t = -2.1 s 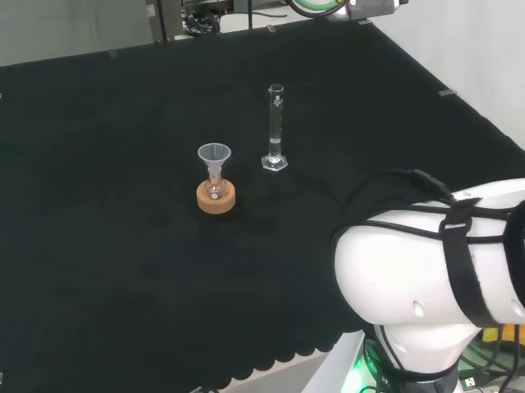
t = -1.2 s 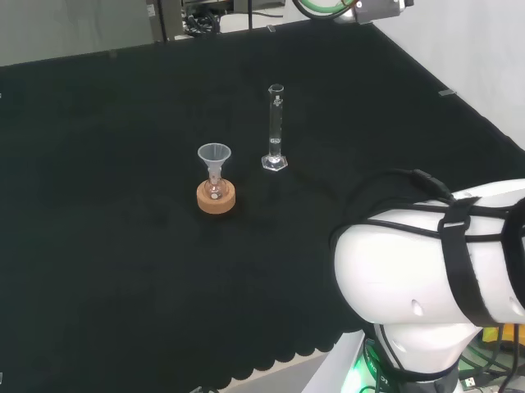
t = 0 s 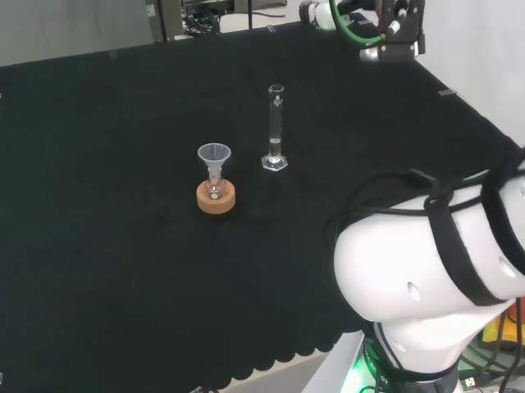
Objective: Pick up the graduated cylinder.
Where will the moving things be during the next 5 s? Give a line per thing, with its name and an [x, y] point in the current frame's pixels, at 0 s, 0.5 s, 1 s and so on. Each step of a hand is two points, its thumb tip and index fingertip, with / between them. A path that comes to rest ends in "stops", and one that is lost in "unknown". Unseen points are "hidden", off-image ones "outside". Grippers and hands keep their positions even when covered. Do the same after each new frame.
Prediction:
robot hand: [300, 10]/[315, 0] [292, 47]/[303, 19] [289, 75]/[300, 43] [292, 97]/[303, 62] [306, 100]/[317, 64] [291, 115]/[299, 81] [290, 122]/[295, 90] [287, 126]/[288, 96] [276, 126]/[276, 97] [272, 128]/[269, 101] [268, 131]/[267, 104]

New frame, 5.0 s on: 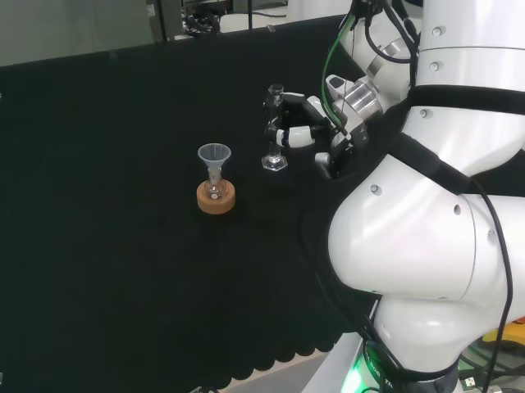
glass graduated cylinder: [276, 129] [276, 129] [276, 129] [276, 129] [276, 129] [275, 130] [274, 130] [274, 130] [274, 125] [275, 119] [275, 112]
robot hand: [268, 131]/[267, 104] [269, 131]/[267, 105] [268, 133]/[266, 107] [269, 133]/[266, 109] [270, 133]/[267, 110] [270, 133]/[267, 111] [270, 133]/[267, 113] [270, 133]/[267, 114] [270, 129]/[267, 110] [270, 124]/[268, 104] [271, 120]/[265, 99]

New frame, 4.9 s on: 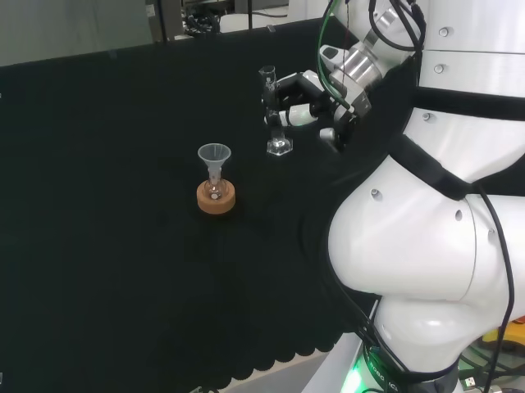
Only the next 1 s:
robot hand: [271, 120]/[265, 98] [274, 123]/[265, 102] [280, 125]/[269, 104]

